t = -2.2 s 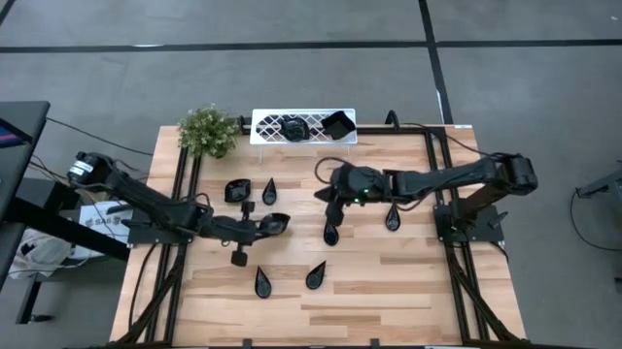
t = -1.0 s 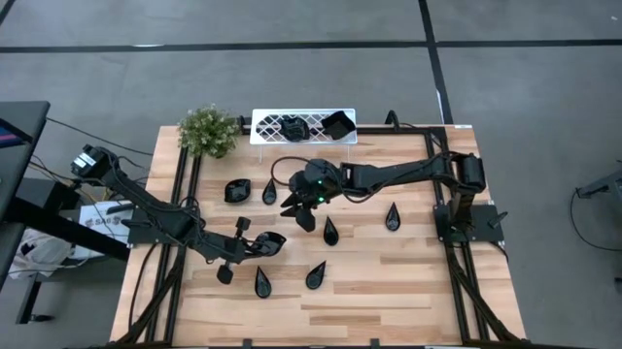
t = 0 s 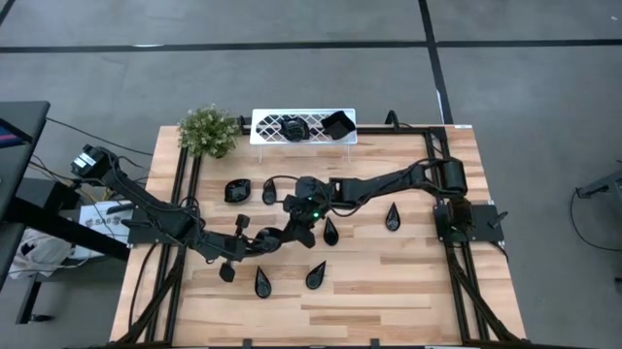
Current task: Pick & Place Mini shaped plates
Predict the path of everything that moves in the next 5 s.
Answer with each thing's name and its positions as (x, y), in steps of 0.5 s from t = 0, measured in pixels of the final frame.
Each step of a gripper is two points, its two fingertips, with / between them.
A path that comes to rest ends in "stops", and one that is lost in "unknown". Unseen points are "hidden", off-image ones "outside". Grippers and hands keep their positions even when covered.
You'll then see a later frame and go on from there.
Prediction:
black leaf-shaped dish: (270, 239) (271, 242) (273, 239) (273, 239) (273, 239) (273, 238) (273, 238) (274, 239) (276, 223) (279, 196) (282, 169)
robot's left gripper: (262, 252)/(262, 252) (264, 254)/(264, 255) (266, 251)/(266, 251) (266, 251)/(266, 252) (266, 251)/(266, 251) (266, 250)/(266, 251) (266, 250)/(266, 251) (266, 250)/(266, 251) (267, 250)/(266, 252) (265, 230)/(264, 241) (252, 198)/(255, 210)
robot's right gripper: (281, 243)/(280, 237) (280, 242)/(280, 237) (280, 244)/(280, 239) (276, 232)/(277, 226) (279, 241)/(279, 235) (277, 232)/(278, 226) (280, 239)/(280, 233) (279, 236)/(279, 234) (279, 234)/(279, 234) (279, 224)/(279, 224) (283, 182)/(283, 182)

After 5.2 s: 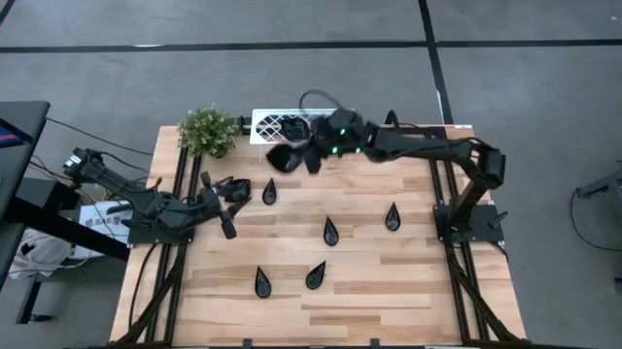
black leaf-shaped dish: (283, 158) (287, 135) (291, 116) (295, 127) stops
robot's left gripper: (246, 186)/(251, 197) (245, 180)/(251, 188) (245, 180)/(250, 188) (245, 180)/(250, 188) (246, 181)/(252, 189) (246, 187)/(252, 194) (248, 197)/(254, 204) (239, 205)/(245, 212) (240, 197)/(245, 204) (236, 203)/(240, 209) (236, 200)/(240, 207)
robot's right gripper: (290, 151)/(290, 151) (299, 113)/(299, 113) (301, 112)/(301, 112) (301, 114)/(303, 112) (307, 106)/(310, 103) (335, 137)/(335, 132) (342, 157)/(342, 152) (338, 166)/(338, 161) (338, 175)/(337, 170) (339, 152)/(340, 148) (342, 137)/(343, 132)

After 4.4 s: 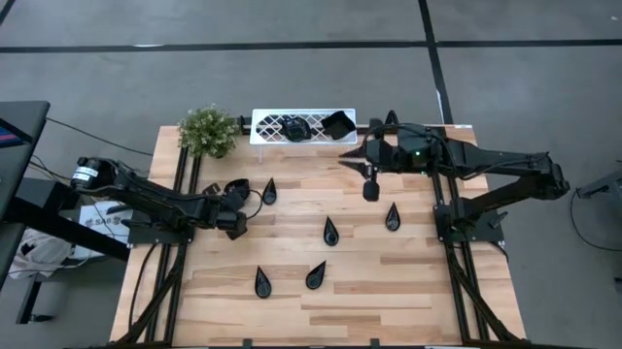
black leaf-shaped dish: (237, 191) (237, 191) (236, 190) (237, 190) (247, 192) (268, 195) (270, 204) (270, 225) (270, 236) (271, 233) (271, 231)
robot's left gripper: (234, 203)/(238, 210) (236, 201)/(240, 207) (234, 202)/(238, 208) (237, 204)/(238, 206) (248, 205)/(248, 205) (264, 210)/(264, 210) (256, 211)/(256, 211) (258, 240)/(258, 240) (258, 246)/(258, 246) (259, 244)/(259, 245) (260, 241)/(260, 241)
robot's right gripper: (338, 162)/(339, 158) (341, 139)/(343, 134) (344, 129)/(346, 125) (346, 124)/(348, 120) (346, 124)/(348, 120) (336, 149)/(338, 145) (303, 188)/(305, 184) (279, 202)/(280, 198) (274, 226)/(275, 215) (279, 231)/(280, 220) (280, 230)/(281, 221)

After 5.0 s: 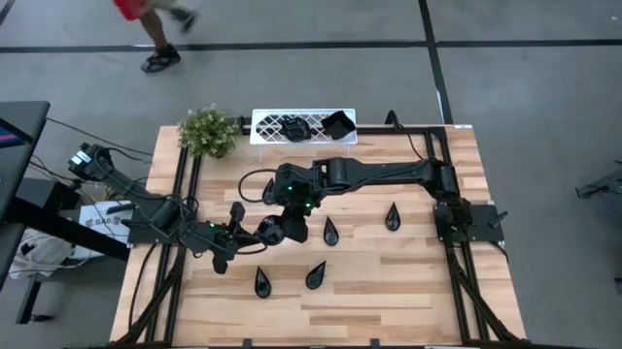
black leaf-shaped dish: (271, 231) (272, 231) (273, 232) (279, 227) (290, 200) (296, 162) (295, 147) (294, 133) (293, 120) (296, 125) (296, 127)
robot's left gripper: (260, 241)/(260, 241) (260, 242)/(260, 242) (263, 242)/(262, 243) (265, 232)/(263, 243) (262, 223)/(262, 235) (254, 209)/(258, 219) (234, 153)/(240, 160) (230, 142)/(237, 148) (230, 142)/(237, 148) (230, 143)/(237, 149) (236, 150)/(242, 156)
robot's right gripper: (280, 230)/(281, 221) (280, 227)/(281, 224) (280, 226)/(280, 225) (283, 222)/(283, 222) (299, 193)/(299, 193) (304, 143)/(304, 143) (301, 96)/(301, 96) (303, 106)/(303, 106) (304, 116)/(304, 116) (304, 116)/(306, 115) (299, 109)/(306, 103)

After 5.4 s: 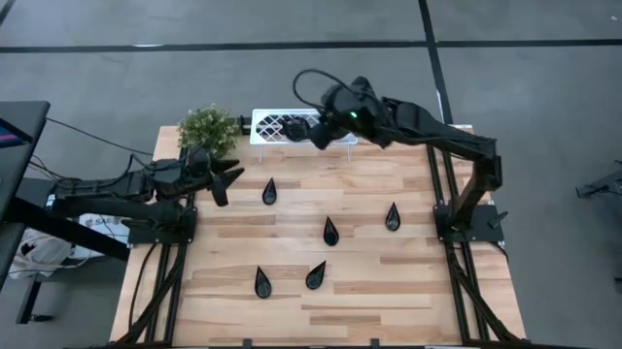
robot's left gripper: (240, 162)/(244, 169) (250, 204)/(251, 210) (254, 237)/(254, 242) (264, 244)/(266, 250) (263, 250)/(264, 258) (251, 253)/(252, 259) (244, 265)/(247, 268) (252, 267)/(256, 270) (252, 274)/(256, 276) (255, 275)/(259, 277) (257, 277)/(262, 279)
robot's right gripper: (315, 108)/(322, 100) (335, 160)/(342, 152) (328, 241)/(330, 230) (341, 247)/(339, 236) (353, 229)/(350, 218) (349, 241)/(348, 233) (346, 251)/(345, 243) stops

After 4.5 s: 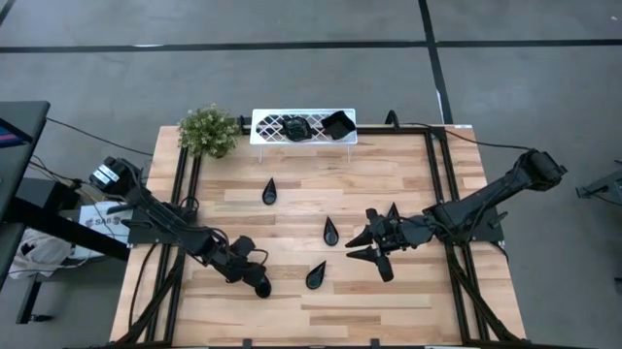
black teardrop-shaped dish: (262, 284) (263, 284) (263, 285) (263, 285) (267, 248) (266, 203) (264, 157) (262, 120) (261, 123) stops
robot's left gripper: (255, 275)/(259, 277) (257, 277)/(262, 279) (259, 278)/(259, 279) (261, 278)/(261, 278) (266, 238)/(266, 238) (261, 196)/(261, 196) (253, 133)/(253, 133) (258, 118)/(258, 118) (258, 121)/(258, 122) (256, 121)/(259, 123) (261, 131)/(263, 134)
robot's right gripper: (347, 253)/(346, 245) (347, 253)/(346, 245) (347, 253)/(346, 245) (346, 248)/(345, 241) (343, 240)/(343, 233) (337, 210)/(339, 203) (339, 160)/(343, 153) (344, 149)/(348, 143) stops

